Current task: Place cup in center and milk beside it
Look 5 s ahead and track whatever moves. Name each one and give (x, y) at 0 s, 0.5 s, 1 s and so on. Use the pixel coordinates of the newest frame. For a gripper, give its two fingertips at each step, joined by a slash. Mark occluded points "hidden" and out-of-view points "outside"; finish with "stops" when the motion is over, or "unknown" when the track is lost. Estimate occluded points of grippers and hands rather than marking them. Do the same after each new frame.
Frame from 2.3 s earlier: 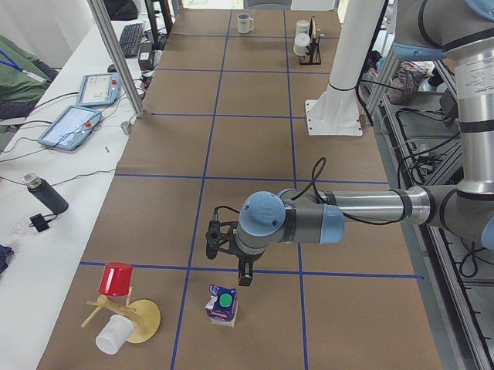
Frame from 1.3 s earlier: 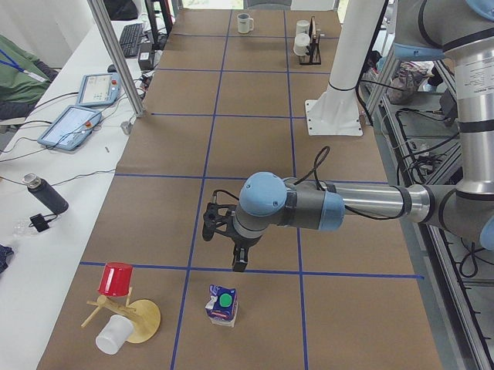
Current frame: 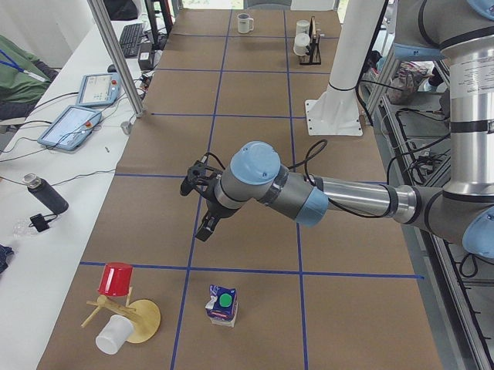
white mug: (245, 23) (245, 23) (245, 23) (245, 23) (245, 23) (242, 22) (237, 23) (228, 27) (224, 38) (232, 66) (239, 91)
robot's right gripper: (260, 3)/outside (258, 6)/outside (246, 18)/(244, 12) (243, 25)/(242, 21) (245, 26)/(244, 24) (244, 27)/(244, 27) (237, 20)/(237, 20) (228, 18)/(227, 18) (225, 43)/(224, 43) (234, 74)/(234, 74) (239, 95)/(239, 95)

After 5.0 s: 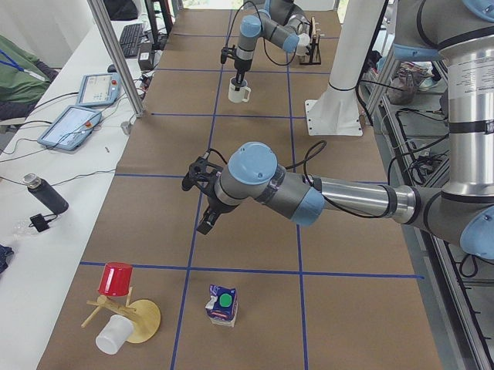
white mug: (239, 91) (244, 97) (249, 104) (250, 107) (249, 108) stops
robot's left gripper: (202, 226)/(217, 201) (202, 227)/(217, 201) (202, 227)/(217, 201) (202, 227)/(217, 201) (202, 227)/(217, 201) (205, 231)/(220, 206) (208, 238)/(222, 212) (210, 268)/(225, 241) (209, 301)/(225, 274) (211, 324)/(227, 296) (213, 330)/(229, 301)
robot's right gripper: (239, 94)/(239, 94) (246, 104)/(246, 103) (250, 109)/(250, 108) (248, 113)/(248, 112) (242, 112)/(242, 105) (222, 78)/(223, 69) (208, 36)/(206, 28) (226, 15)/(223, 7) (240, 10)/(237, 3) stops

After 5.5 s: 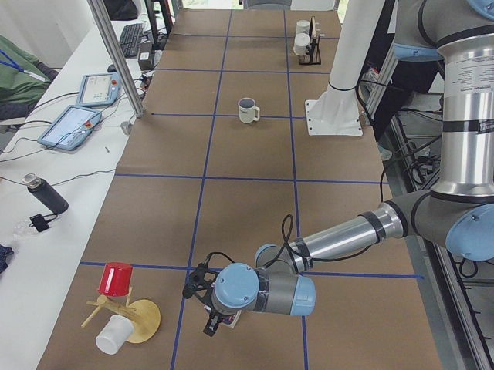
blue milk carton with green cap: (225, 308) (226, 307) (226, 307) (226, 307) (222, 291) (216, 265) (212, 230) (213, 176) (224, 143) (235, 118) (241, 116)
robot's left gripper: (212, 324)/(227, 295) (210, 319)/(225, 290) (210, 315)/(226, 288) (213, 309)/(224, 290) (214, 305)/(223, 290) (208, 276)/(216, 262) (202, 225)/(208, 212) (205, 175)/(209, 163) (214, 133)/(216, 123) (232, 110)/(233, 102) (240, 107)/(241, 100)

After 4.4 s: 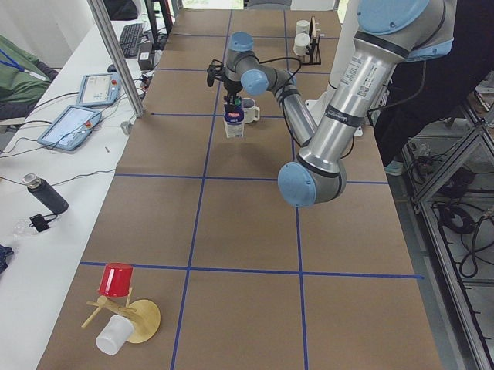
blue milk carton with green cap: (234, 118) (240, 117) (246, 115) stops
robot's left gripper: (228, 113)/(229, 105) (240, 107)/(240, 99) (243, 109)/(243, 102) (243, 107)/(244, 93) (231, 102)/(234, 88) (205, 131)/(214, 117) (187, 218)/(203, 198) (204, 286)/(213, 257) (220, 293)/(228, 264) (216, 288)/(226, 260) (216, 287)/(226, 258)

